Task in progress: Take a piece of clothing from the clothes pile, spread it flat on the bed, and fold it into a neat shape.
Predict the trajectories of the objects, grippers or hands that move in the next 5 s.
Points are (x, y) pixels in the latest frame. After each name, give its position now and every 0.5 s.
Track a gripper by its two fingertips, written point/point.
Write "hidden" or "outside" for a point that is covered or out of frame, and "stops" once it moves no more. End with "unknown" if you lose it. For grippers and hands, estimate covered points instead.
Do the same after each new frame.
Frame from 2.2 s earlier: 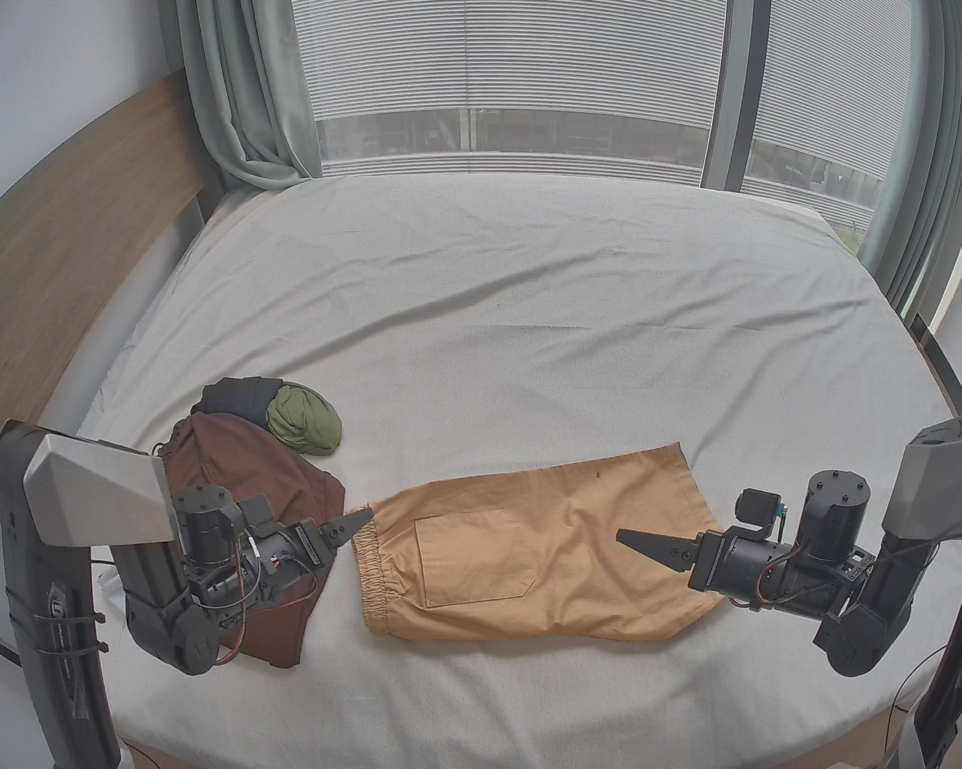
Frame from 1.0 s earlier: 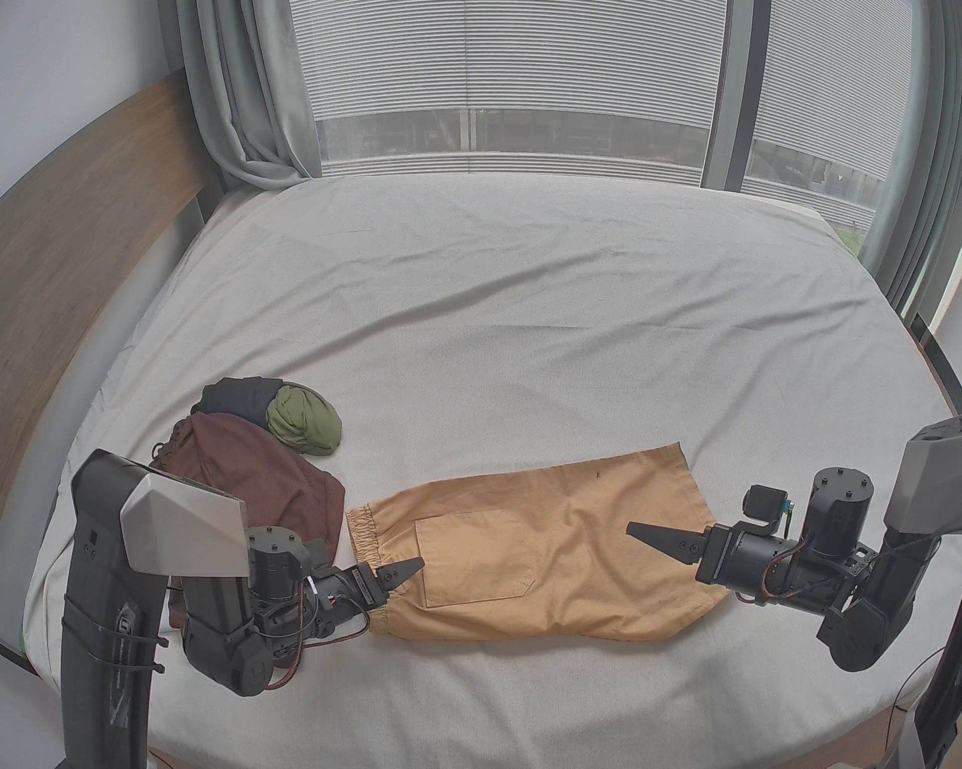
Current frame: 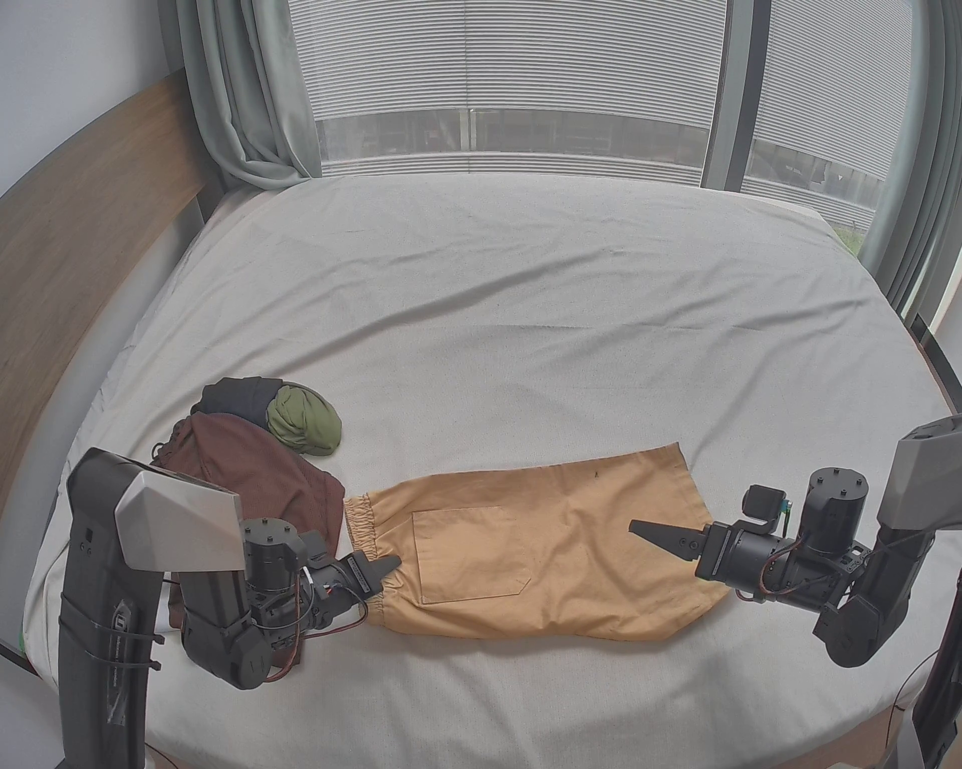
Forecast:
tan shorts: (544, 550) (541, 545) (519, 541) (495, 541) (501, 539) (508, 537) (514, 535) (535, 538) (556, 541) (565, 545) (568, 548)
robot's left gripper: (392, 560)/(397, 558) (390, 548)/(395, 545) (368, 529)/(372, 526) (339, 524)/(343, 521) (322, 520)/(326, 517) (366, 497)/(369, 493) (406, 477)/(410, 473) (451, 478)/(455, 475) (499, 491)/(504, 488) (538, 511)/(543, 508) (561, 521)/(566, 518)
robot's right gripper: (634, 522)/(669, 530) (647, 524)/(680, 535) (638, 552)/(674, 560) (630, 569)/(666, 575) (622, 576)/(659, 581) (621, 576)/(658, 580) (625, 564)/(662, 569) (637, 540)/(672, 548) (655, 514)/(687, 526) (665, 497)/(695, 512) (671, 488)/(700, 504)

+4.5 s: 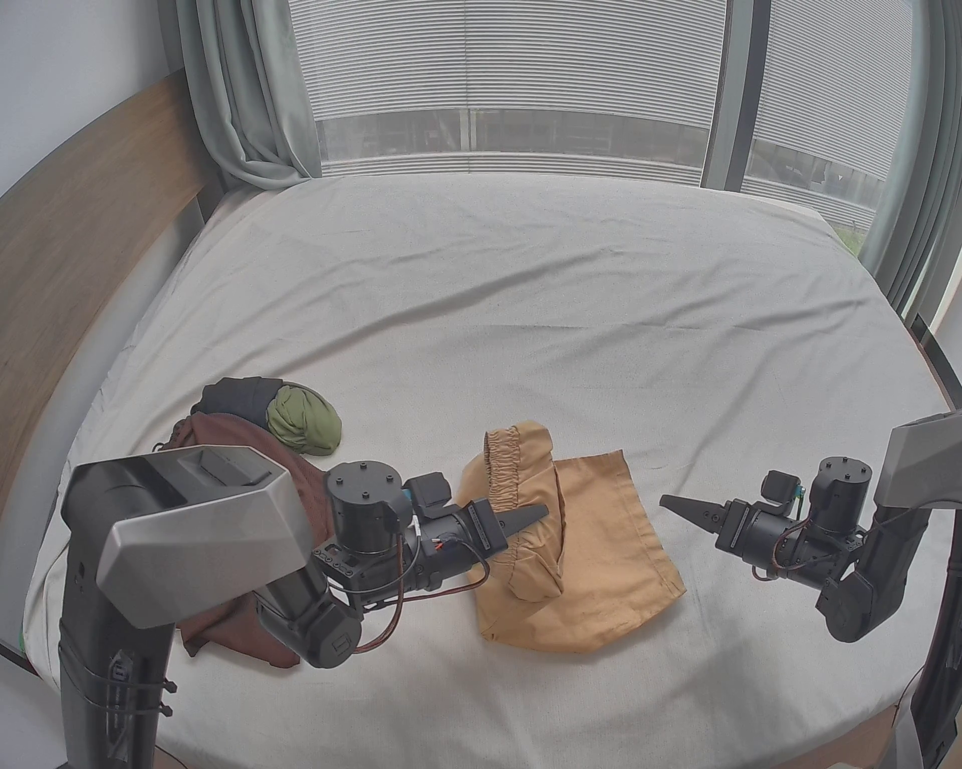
robot's left gripper: (538, 511)/(543, 508) (561, 521)/(566, 518) (573, 526)/(578, 522) (556, 527)/(597, 501) (527, 536)/(571, 517) (429, 524)/(470, 510) (332, 498)/(360, 484) (282, 482)/(322, 502) (267, 517)/(311, 555) (272, 539)/(315, 576) (276, 552)/(319, 591)
robot's right gripper: (665, 497)/(695, 512) (671, 488)/(700, 504) (672, 487)/(702, 503) (672, 488)/(701, 504) (667, 499)/(697, 514) (665, 503)/(696, 518) (653, 514)/(687, 525) (652, 517)/(686, 527) (653, 526)/(689, 533) (652, 559)/(691, 561) (639, 572)/(678, 578)

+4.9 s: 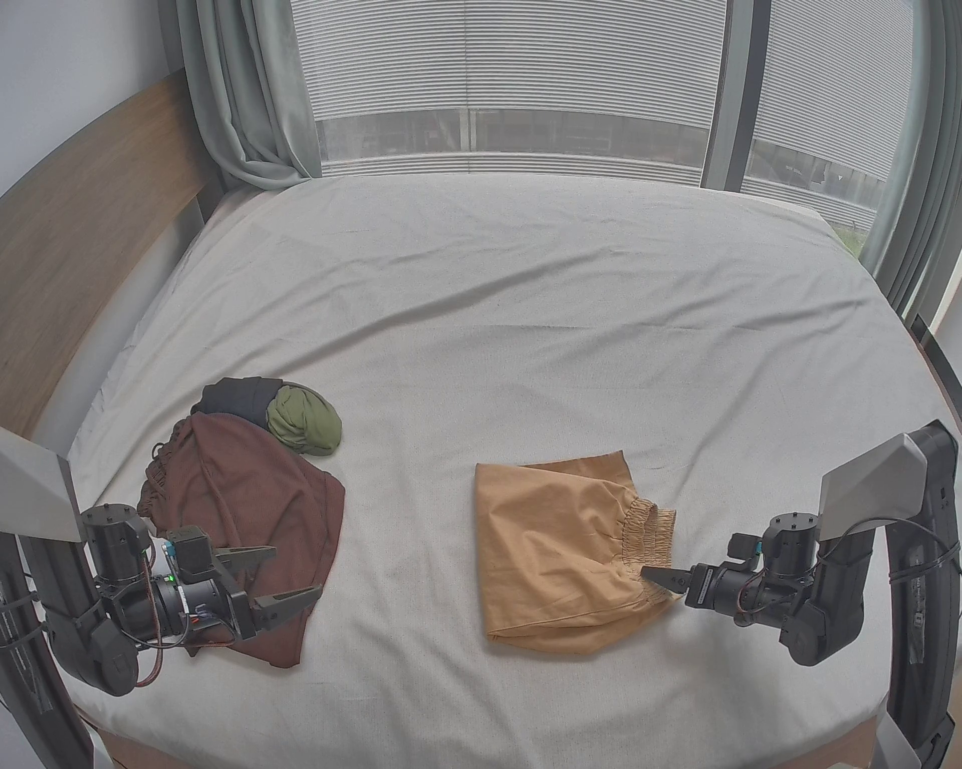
tan shorts: (571, 556) (571, 556) (571, 556) (570, 556) (559, 553) (563, 533) (564, 509) (561, 479) (547, 443) (531, 417) (514, 403)
robot's right gripper: (646, 567)/(685, 573) (619, 581)/(657, 590) (609, 573)/(645, 583) (620, 579)/(631, 582) (603, 567)/(613, 570) (603, 517)/(613, 521) (596, 474)/(606, 478) (590, 433)/(599, 439) (577, 389)/(586, 396) (559, 363)/(569, 371) (540, 351)/(551, 359)

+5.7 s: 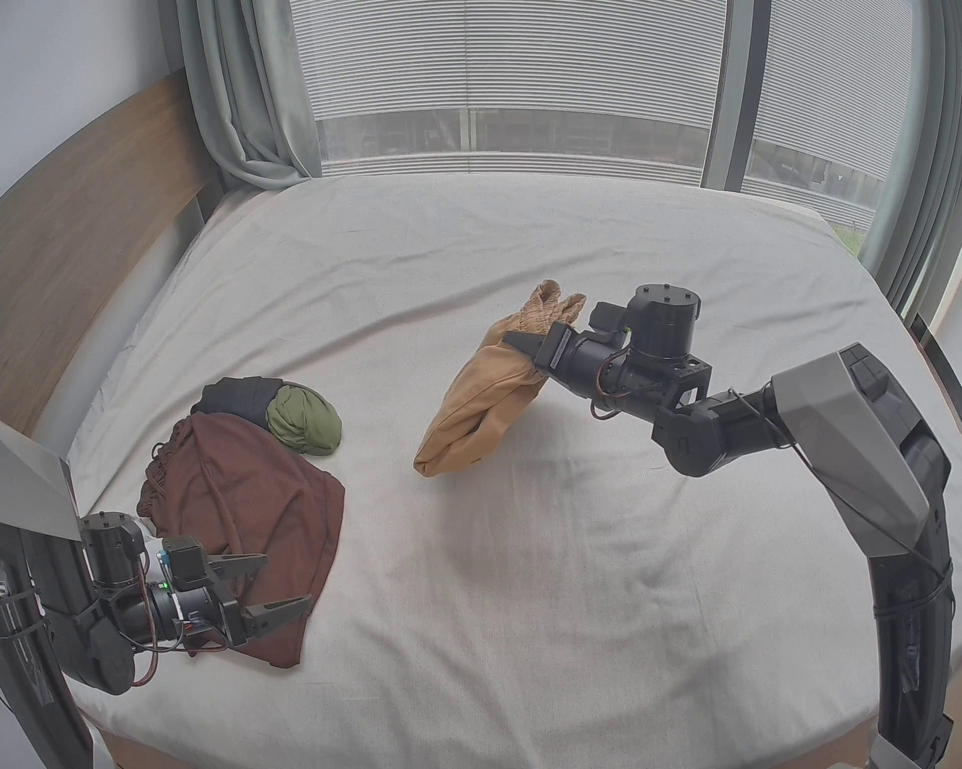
tan shorts: (490, 384) (505, 427) (516, 449) (524, 455) stops
robot's left gripper: (266, 557)/(307, 597) (265, 558)/(305, 598) (265, 556)/(305, 597) (264, 554)/(304, 595) (263, 552)/(304, 592) (263, 550)/(304, 591) (262, 550)/(303, 589) (264, 541)/(303, 575) (284, 532)/(322, 570) (329, 514)/(366, 571) (301, 556)/(315, 675)
robot's right gripper: (508, 335)/(519, 343) (535, 398)/(546, 404) (562, 442)/(572, 447) (559, 440)/(595, 459) (612, 391)/(649, 417) (568, 376)/(609, 401) (542, 428)/(586, 446) (549, 443)/(593, 459) (571, 396)/(616, 419) (656, 348)/(700, 371) (846, 410)/(874, 399)

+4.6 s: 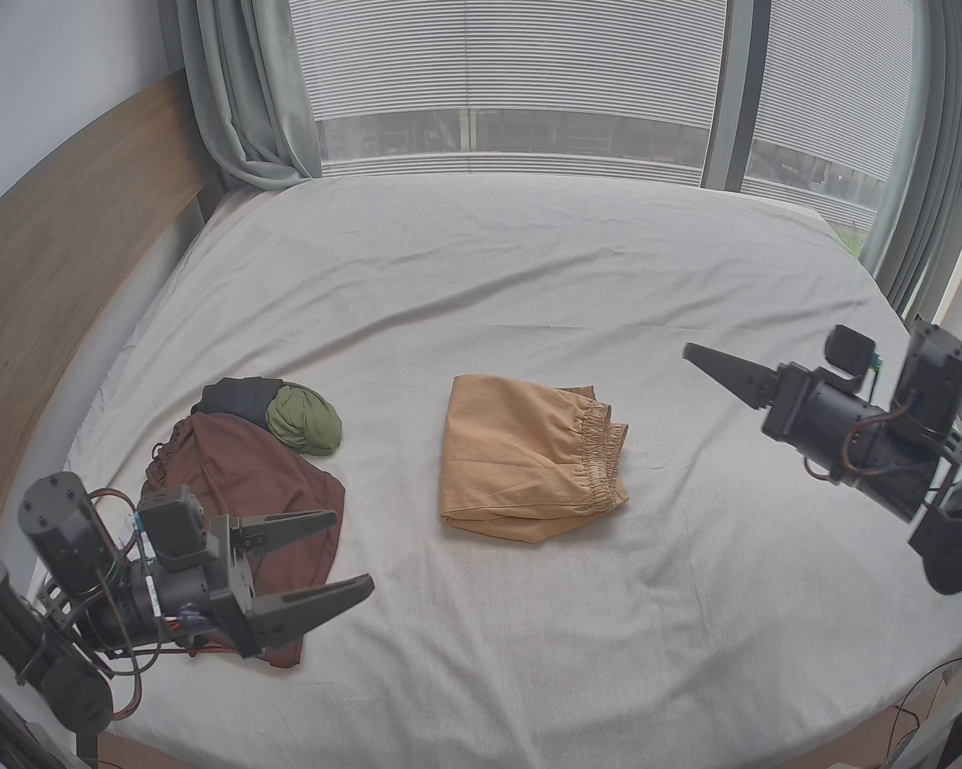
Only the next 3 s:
robot's left gripper: (332, 515)/(366, 581) (284, 565)/(292, 693) (192, 680)/outside (130, 694)/outside (62, 641)/(126, 694) (45, 644)/(113, 684) unknown
robot's right gripper: (689, 346)/(731, 366) (875, 434)/(899, 418) (950, 568)/outside (912, 635)/(954, 598) (931, 617)/outside (917, 631)/outside unknown

